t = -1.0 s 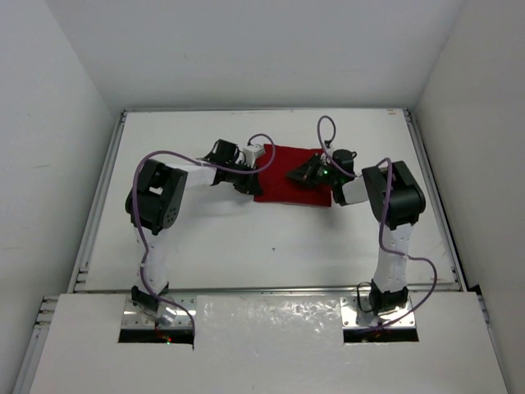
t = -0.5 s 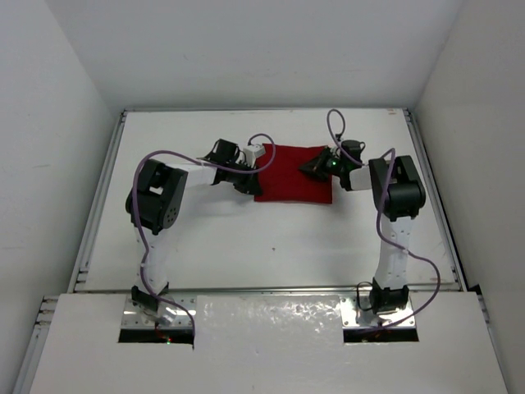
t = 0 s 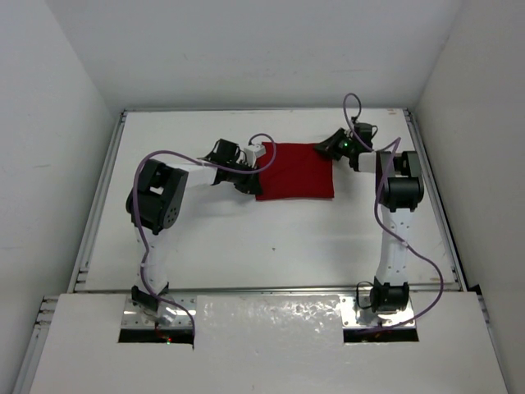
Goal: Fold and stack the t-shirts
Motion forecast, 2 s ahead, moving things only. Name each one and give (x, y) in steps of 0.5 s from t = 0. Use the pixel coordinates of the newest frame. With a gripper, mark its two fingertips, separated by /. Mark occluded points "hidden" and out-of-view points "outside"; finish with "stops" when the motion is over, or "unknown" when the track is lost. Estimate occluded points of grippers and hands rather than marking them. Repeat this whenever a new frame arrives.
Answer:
robot's left gripper: (261, 193)/(262, 193) (261, 192)/(263, 193) (264, 162)/(271, 165) (198, 107)/(222, 111) (147, 160)/(174, 158)
robot's right gripper: (316, 147)/(316, 147) (333, 131)/(333, 131) (354, 135)/(354, 135) (367, 158)/(393, 166) (379, 177)/(407, 185)

